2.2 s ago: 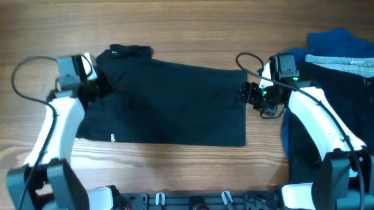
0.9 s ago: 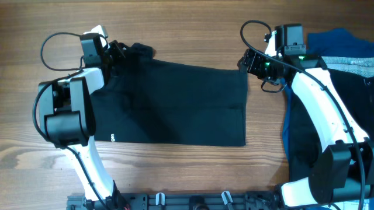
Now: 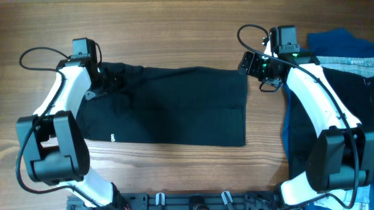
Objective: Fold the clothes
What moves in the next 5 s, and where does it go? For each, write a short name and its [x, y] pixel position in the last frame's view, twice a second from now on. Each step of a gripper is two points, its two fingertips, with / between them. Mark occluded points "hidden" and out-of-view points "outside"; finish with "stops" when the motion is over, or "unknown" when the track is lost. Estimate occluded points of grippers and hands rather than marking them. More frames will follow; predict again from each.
robot's left gripper: [104, 91]/[108, 88] [121, 71]/[128, 69] [130, 70]/[130, 70] [139, 79]/[141, 79] [101, 90]/[109, 86] [117, 83]/[117, 83] [106, 94]/[106, 94] [104, 89]/[104, 89] [103, 89]/[103, 89] [98, 90]/[98, 90] [98, 88]/[98, 88]
robot's right gripper: [239, 67]/[262, 76] [239, 69]/[262, 78] [239, 72]/[263, 81] [239, 73]/[263, 82] [239, 73]/[263, 82] [239, 73]/[263, 82] [238, 70]/[263, 78] [236, 71]/[250, 76] [243, 71]/[243, 71] [240, 67]/[253, 70] [225, 73]/[233, 75]

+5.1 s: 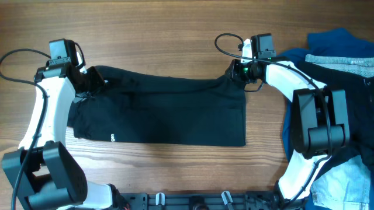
black polo shirt: [158, 109] [158, 109] [157, 112] [153, 115] stops
robot's left gripper: [98, 88]/[98, 88] [98, 87]/[98, 87] [91, 101]/[91, 100] [87, 111]/[87, 111] [80, 120]/[90, 114] [113, 106]/[123, 102] [124, 123]/[124, 123] [114, 114]/[124, 109] [122, 121]/[122, 121] [122, 127]/[126, 125] [131, 130]/[131, 130]
robot's right gripper: [226, 73]/[232, 75] [230, 74]/[230, 75] [241, 88]/[241, 88] [237, 116]/[237, 117] [233, 117]/[246, 120] [235, 110]/[246, 113] stops

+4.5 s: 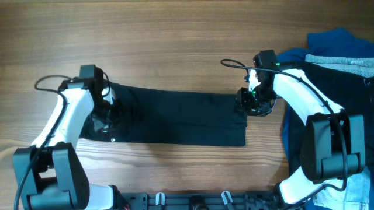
black polo shirt: [152, 116] [151, 116] [153, 116] [153, 116] [158, 113] [163, 110] [164, 109] [161, 109] [162, 110] [168, 111] [174, 112]
robot's left gripper: [122, 127]/[126, 125] [131, 130]/[131, 130] [95, 114]/[98, 112] [100, 121]/[100, 121] [91, 131]/[96, 125] [80, 114]/[87, 107] [83, 115]/[90, 107] [83, 115]/[90, 107] [82, 116]/[93, 106] [93, 121]/[114, 108] [123, 103]/[135, 101]
robot's right gripper: [234, 111]/[247, 114] [234, 111]/[248, 114] [234, 110]/[248, 113] [238, 100]/[256, 108] [232, 118]/[237, 121] [265, 90]/[265, 91] [208, 97]/[209, 97] [175, 101]/[187, 103] [184, 110]/[197, 107] [190, 101]/[204, 99] [190, 101]/[204, 99]

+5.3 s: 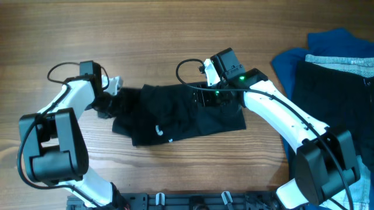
black polo shirt: [178, 113] [180, 111] [183, 110] [193, 113] [189, 111] [194, 111] [198, 111] stops
robot's left gripper: [128, 111]/[129, 111] [107, 87]/[108, 87] [188, 85]/[188, 85] [210, 96]/[223, 96] [169, 95]/[177, 95] [183, 113]/[188, 114] [162, 101]/[174, 102] [160, 100]/[171, 101] [184, 94]/[186, 94] [154, 92]/[168, 91] [154, 103]/[174, 99]
robot's right gripper: [191, 101]/[205, 100] [206, 94]/[220, 96] [234, 90]/[254, 99] [241, 89]/[263, 99] [214, 90]/[227, 91] [207, 78]/[207, 78] [207, 96]/[219, 99] [224, 117]/[238, 120] [233, 107]/[239, 109] [213, 114]/[216, 114] [224, 128]/[227, 128]

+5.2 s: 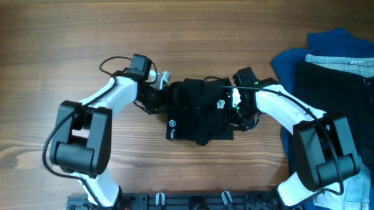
black polo shirt: [200, 111] [179, 103] [72, 70] [43, 90] [36, 100] [33, 103] stops
robot's left gripper: [167, 109]/[185, 105] [180, 110]/[181, 109] [54, 77]/[55, 75] [36, 123]/[37, 112] [29, 130]/[28, 104] [30, 136]/[31, 109] [47, 115]/[50, 106] [75, 91]/[108, 84] [69, 108]/[106, 103] stops
robot's right gripper: [224, 128]/[227, 128] [227, 129]/[229, 130] [225, 107]/[230, 109] [223, 102]/[229, 104] [222, 98]/[228, 101] [221, 97]/[228, 99] [217, 88]/[225, 91] [225, 76]/[236, 75] [229, 77]/[258, 70] [225, 79]/[252, 71] [225, 75]/[252, 68]

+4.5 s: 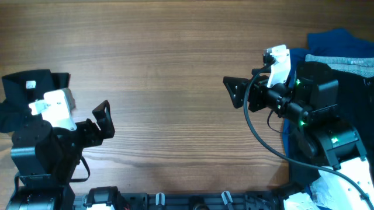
robot's left gripper: [69, 109]/[106, 103] [69, 109]/[106, 103] [69, 109]/[106, 103] [69, 109]/[106, 103] [69, 109]/[106, 103] [69, 109]/[106, 103] [69, 109]/[106, 103] [69, 109]/[106, 103] [67, 108]/[105, 103] [86, 112]/[119, 111] [95, 111]/[125, 111]
robot's right gripper: [225, 79]/[252, 71] [225, 75]/[252, 68] [249, 77]/[286, 62] [256, 108]/[289, 95] [250, 116]/[281, 105] stops

